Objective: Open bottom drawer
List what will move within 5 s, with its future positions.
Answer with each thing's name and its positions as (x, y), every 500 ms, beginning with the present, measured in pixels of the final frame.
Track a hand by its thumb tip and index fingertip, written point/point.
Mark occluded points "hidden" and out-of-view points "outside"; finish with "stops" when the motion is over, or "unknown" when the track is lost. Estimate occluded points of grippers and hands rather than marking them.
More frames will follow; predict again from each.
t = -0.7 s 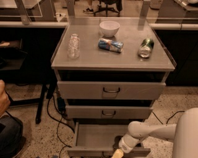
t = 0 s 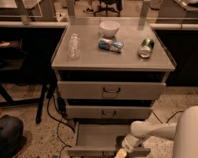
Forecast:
grey drawer with black handle: (109, 139) (109, 139) (109, 139) (109, 139) (109, 139) (108, 139) (108, 141) (109, 143) (109, 146) stops
human hand: outside (0, 89)/(0, 95) (1, 87)/(1, 93) (3, 92)/(6, 97) (5, 92)/(9, 99) (4, 101)/(7, 107) outside outside outside outside outside

